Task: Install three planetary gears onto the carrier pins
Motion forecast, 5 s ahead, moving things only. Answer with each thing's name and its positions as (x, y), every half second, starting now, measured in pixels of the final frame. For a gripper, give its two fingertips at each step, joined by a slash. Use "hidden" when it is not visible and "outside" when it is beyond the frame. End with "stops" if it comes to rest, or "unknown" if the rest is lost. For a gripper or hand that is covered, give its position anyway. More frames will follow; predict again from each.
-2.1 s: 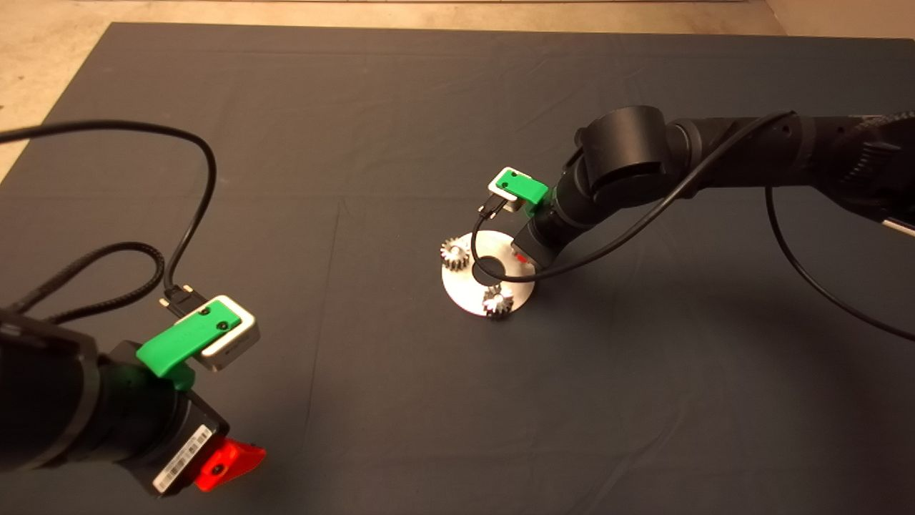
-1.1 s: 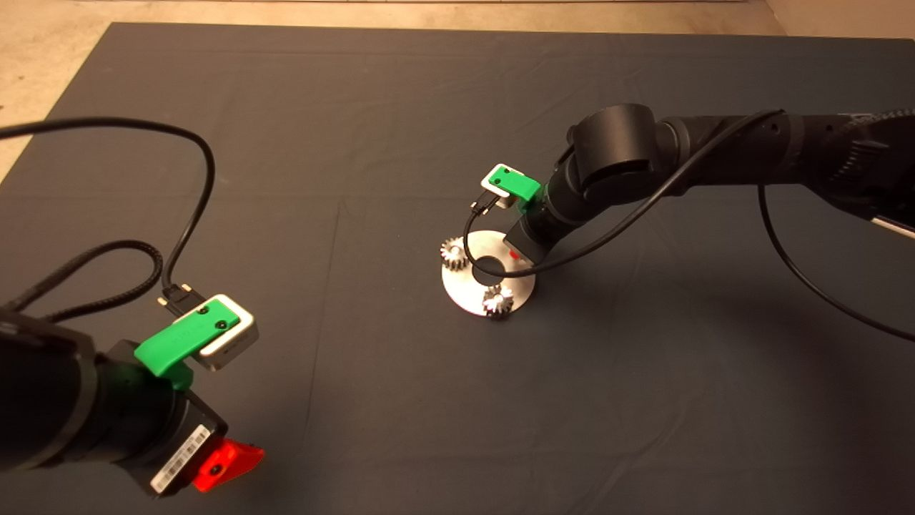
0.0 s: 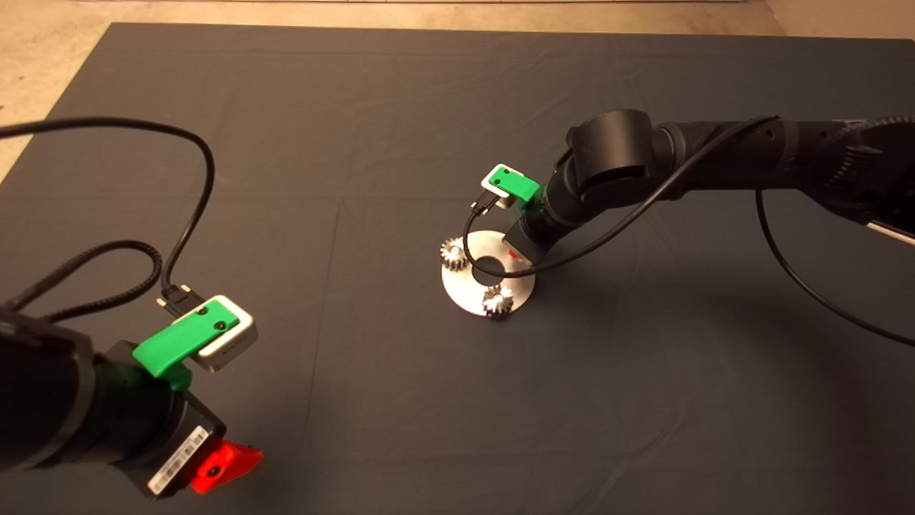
robot's left gripper: (181, 397)/(249, 456) (180, 396)/(248, 455) (180, 396)/(247, 456) (179, 396)/(247, 456) (179, 395)/(246, 455) (179, 396)/(246, 457) (179, 396)/(245, 457) (173, 399)/(240, 459) (162, 404)/(231, 463) stops

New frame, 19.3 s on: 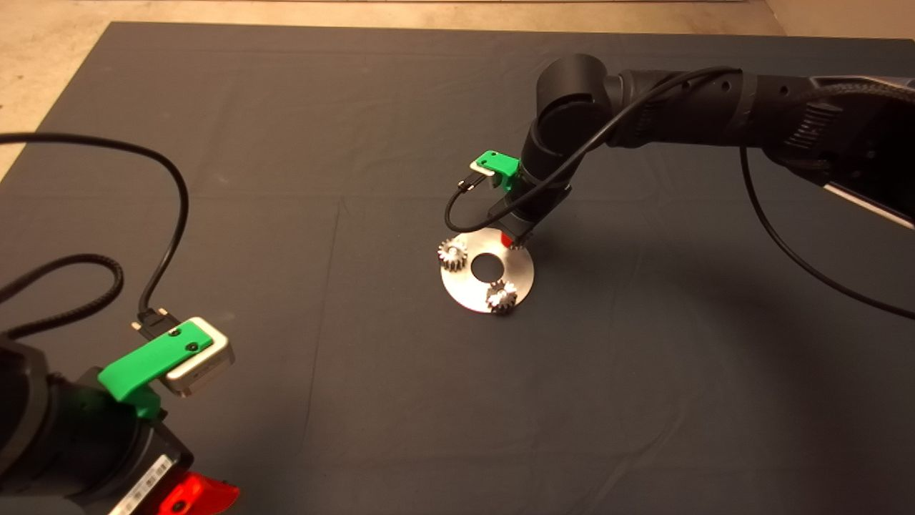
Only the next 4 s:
robot's right gripper: (509, 241)/(523, 229) (508, 244)/(521, 232) (510, 251)/(524, 239) (511, 251)/(524, 239) (510, 252)/(525, 238) (512, 255)/(530, 238) (513, 257)/(535, 236) (520, 266)/(541, 242) (586, 312)/(605, 281)

